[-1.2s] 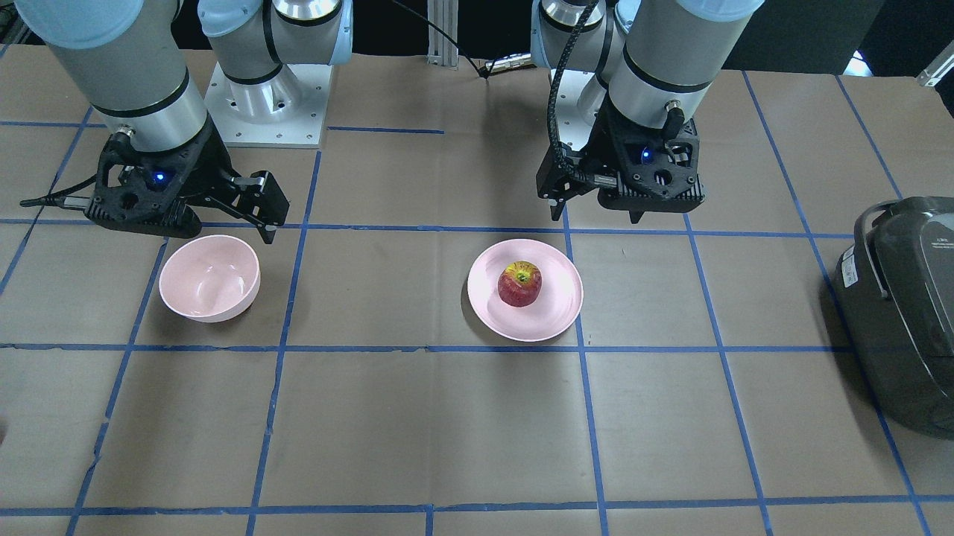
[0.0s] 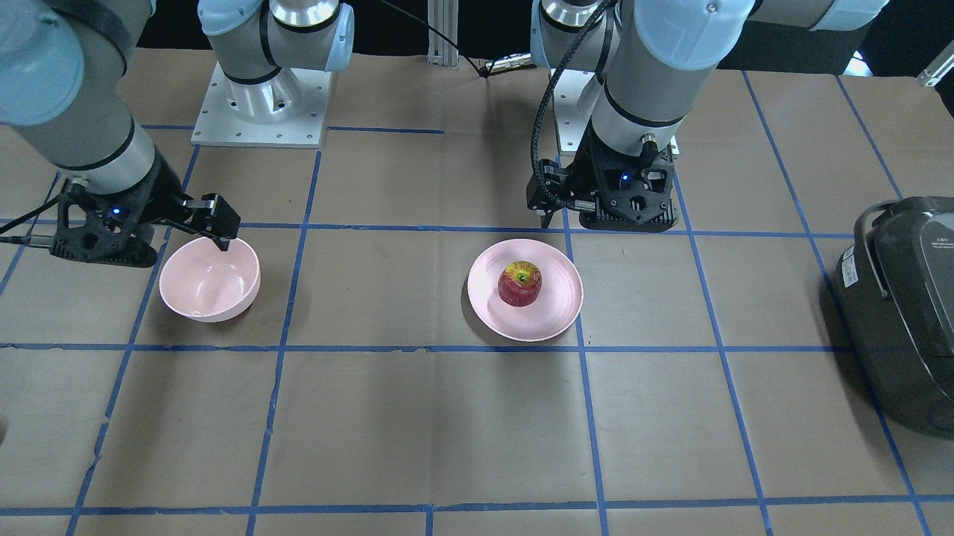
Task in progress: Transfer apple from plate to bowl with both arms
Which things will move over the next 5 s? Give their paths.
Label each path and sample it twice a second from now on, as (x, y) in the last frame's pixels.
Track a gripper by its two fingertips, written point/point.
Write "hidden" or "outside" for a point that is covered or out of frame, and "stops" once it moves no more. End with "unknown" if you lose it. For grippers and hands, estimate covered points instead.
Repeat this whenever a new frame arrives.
red apple: (520, 283) (520, 283) (520, 283) (519, 283) (518, 284) (516, 287) (503, 281) (477, 262) (438, 253) (401, 263) (368, 279)
pink bowl: (210, 278) (210, 278) (210, 278) (217, 282) (230, 289) (279, 293) (326, 293) (335, 291) stops
robot's left gripper: (615, 225)/(547, 223) (581, 229)/(523, 231) (564, 261)/(511, 263) (550, 269)/(500, 271) (541, 276)/(491, 276) (535, 281)/(495, 279) (535, 282)/(497, 280) (505, 256)/(465, 257) (460, 235)/(421, 241) (393, 260)/(354, 273) (353, 274)/(317, 294)
robot's right gripper: (225, 245)/(155, 238) (186, 268)/(123, 265) (182, 274)/(127, 272) (176, 274)/(152, 273) (169, 279)/(167, 279) (242, 285)/(240, 285) (284, 281)/(282, 281) (297, 278)/(288, 276) (296, 291)/(247, 283) (209, 280)/(140, 266) (142, 258)/(63, 239)

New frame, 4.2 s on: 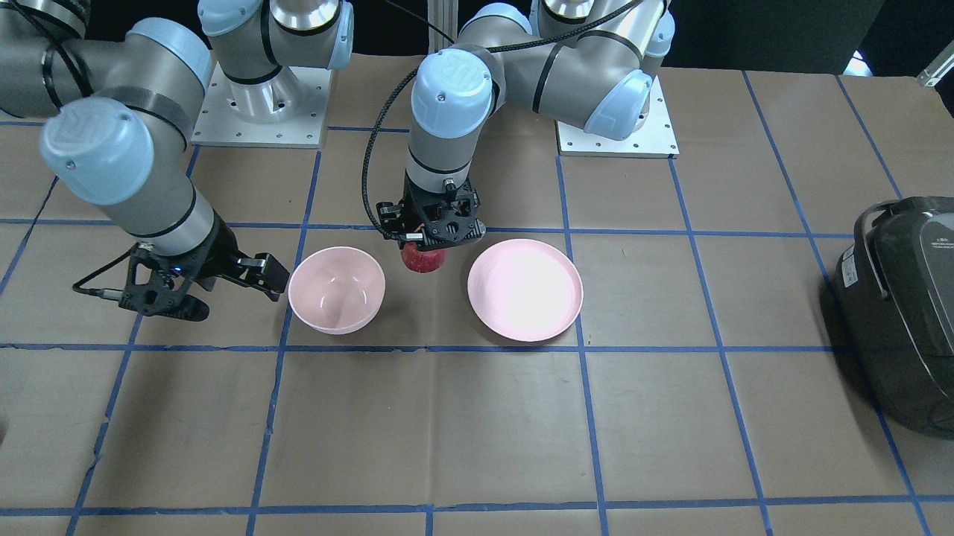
red apple: (423, 252) (390, 268) (357, 285) (340, 293) stops
robot's left gripper: (441, 238)/(402, 245) (371, 269)/(333, 286) (352, 276)/(316, 296) (354, 276)/(318, 293) (376, 257)/(322, 277) (470, 227)/(406, 237) (603, 203)/(532, 198) (639, 199)/(567, 192) stops
robot's right gripper: (275, 294)/(216, 284) (171, 271)/(97, 254) (140, 255)/(61, 236) (144, 252)/(66, 234) stops

